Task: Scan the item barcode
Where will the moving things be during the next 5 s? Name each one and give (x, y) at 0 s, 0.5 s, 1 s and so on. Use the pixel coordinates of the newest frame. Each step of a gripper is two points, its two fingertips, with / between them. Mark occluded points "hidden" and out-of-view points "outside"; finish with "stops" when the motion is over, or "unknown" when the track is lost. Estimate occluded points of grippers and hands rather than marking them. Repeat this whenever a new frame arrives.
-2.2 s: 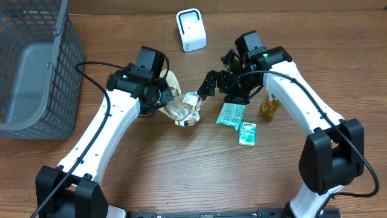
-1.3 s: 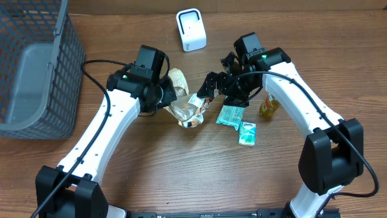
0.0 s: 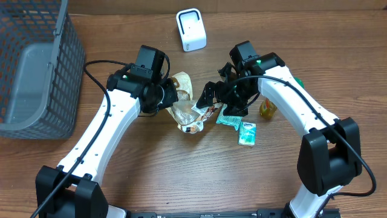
beige plastic snack pouch: (189, 105) (191, 105) (192, 104) (194, 104) (195, 104) (188, 96) (183, 90) (183, 88) (185, 91) (190, 98) (197, 103)
robot's left gripper: (170, 100)/(170, 100) (170, 100)/(171, 100) (176, 100)/(176, 100) (179, 100)/(179, 100) (181, 101)/(181, 100) (168, 92)/(168, 92) (168, 86)/(168, 86) (168, 86)/(168, 86) (154, 96)/(172, 88) (148, 90)/(170, 86) (153, 85)/(166, 86)
robot's right gripper: (199, 106)/(223, 114) (199, 106)/(223, 114) (195, 107)/(216, 114) (195, 105)/(215, 113) (193, 105)/(212, 111) (193, 101)/(209, 108) (191, 90)/(200, 97) (195, 88)/(201, 93) (198, 88)/(198, 88) (193, 89)/(194, 89) (198, 77)/(198, 78)

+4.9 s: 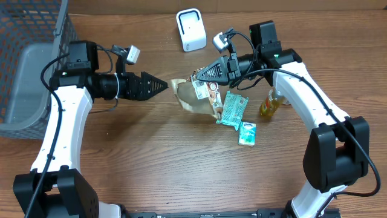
beige plastic snack pouch: (198, 96) (192, 130) (191, 136) (190, 140) (190, 140) (190, 140) (187, 139) (185, 135) (184, 136) (183, 137) (175, 128)
robot's left gripper: (152, 85)/(166, 85) (150, 87)/(165, 88) (148, 99)/(167, 96) (164, 114)/(186, 111) (190, 127)/(207, 124) (197, 150)/(202, 149) (168, 138)/(174, 138) (159, 117)/(168, 117) (186, 137)/(205, 132) (183, 137)/(201, 135) (173, 122)/(188, 125)
robot's right gripper: (198, 78)/(198, 78) (190, 89)/(190, 89) (192, 95)/(198, 97) (207, 73)/(219, 76) (266, 45)/(291, 59) (274, 45)/(298, 59) stops

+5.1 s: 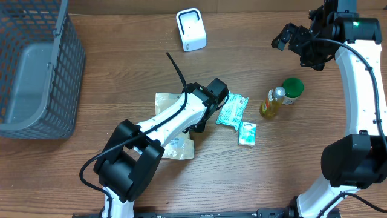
beige plastic snack pouch: (174, 126) (174, 126) (174, 126) (183, 111) (184, 105) (184, 97) (185, 91) (183, 100) (182, 104) stops
robot's left gripper: (173, 121)/(188, 125) (174, 125)/(190, 128) (173, 129)/(182, 130) (182, 113)/(182, 113) (181, 104)/(182, 104) (186, 101)/(186, 101) (185, 86)/(186, 86) (176, 100)/(189, 105) (172, 98)/(192, 113) (172, 98)/(191, 115) (179, 104)/(181, 106)

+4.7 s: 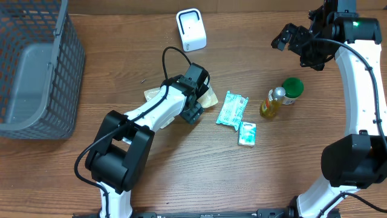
beige plastic snack pouch: (180, 103) (182, 95) (196, 45) (194, 21) (194, 21) (189, 57) (193, 87) (208, 103) stops
robot's left gripper: (173, 98)/(191, 114) (179, 102)/(181, 105) (193, 53)/(196, 55) (192, 24)/(195, 26) (193, 31)/(195, 33) (183, 59)/(187, 60) (206, 107)/(210, 108) (197, 106)/(224, 110) (161, 64)/(193, 61) (156, 66)/(188, 63) (156, 66)/(188, 63)
robot's right gripper: (274, 45)/(298, 60) (274, 45)/(298, 60) (274, 45)/(298, 60) (274, 45)/(298, 60) (274, 45)/(298, 59) (274, 45)/(298, 59) (274, 45)/(298, 60) (274, 45)/(298, 60) (274, 45)/(298, 60) (273, 41)/(299, 55) (307, 51)/(347, 58)

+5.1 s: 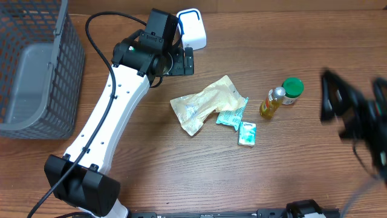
beige plastic snack pouch: (209, 104) (209, 104) (209, 104) (209, 104) (209, 104) (209, 104) (209, 104) (209, 104) (204, 102) (198, 99) (181, 88)
robot's left gripper: (156, 66)/(188, 63) (156, 66)/(188, 63) (156, 66)/(188, 63) (156, 66)/(188, 63) (156, 66)/(188, 63) (156, 66)/(188, 63) (156, 60)/(188, 57) (173, 70)/(193, 73) (201, 100)/(218, 115) (199, 105)/(199, 105) (161, 68)/(161, 68)
robot's right gripper: (325, 75)/(370, 80) (320, 129)/(360, 126) (287, 123)/(326, 112) (268, 123)/(299, 115) (258, 130)/(287, 119) stops

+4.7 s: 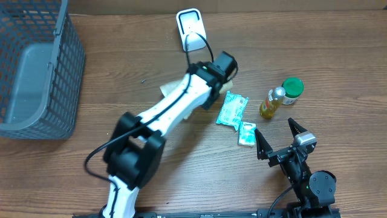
beige plastic snack pouch: (194, 94) (174, 86) (153, 77) (147, 75) (151, 80) stops
robot's left gripper: (194, 94)/(194, 94) (147, 67)/(147, 67) (142, 75)/(142, 75) (153, 84)/(155, 85) (143, 83)/(165, 86) (138, 64)/(165, 66) (138, 63)/(165, 66) (111, 36)/(148, 43) (113, 49)/(150, 57) (90, 74)/(131, 82) (78, 112)/(119, 113)

